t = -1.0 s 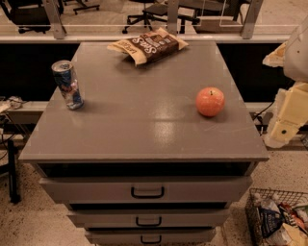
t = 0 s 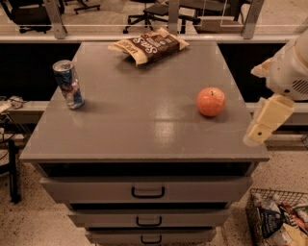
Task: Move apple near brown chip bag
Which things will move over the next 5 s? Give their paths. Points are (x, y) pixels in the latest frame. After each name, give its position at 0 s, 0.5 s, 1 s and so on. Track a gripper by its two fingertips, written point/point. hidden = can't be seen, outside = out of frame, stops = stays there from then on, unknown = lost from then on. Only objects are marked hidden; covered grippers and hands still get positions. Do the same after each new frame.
red apple: (210, 102) (210, 102) (210, 102) (208, 101) (203, 99) (205, 95) (205, 93) (205, 84) (206, 63) (204, 48) (199, 40)
robot gripper: (249, 142)/(252, 72) (225, 136)/(236, 76) (201, 129)/(219, 80) (193, 122)/(208, 86) (193, 113)/(202, 92) (196, 109)/(204, 87) (196, 107)/(205, 85) (196, 98)/(204, 76) (197, 78)/(205, 56) (194, 62)/(202, 41) (190, 54)/(197, 34)

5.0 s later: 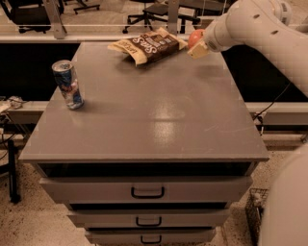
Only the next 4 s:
red apple: (199, 40) (192, 43) (186, 46) (181, 47) (176, 50) (175, 52) stops
robot gripper: (190, 54)/(197, 34) (183, 56)/(191, 37) (178, 59)/(185, 39) (173, 60)/(181, 41) (168, 62)/(176, 43) (162, 67)/(178, 35) (161, 68)/(180, 31) (171, 61)/(196, 21) (186, 56)/(223, 12)

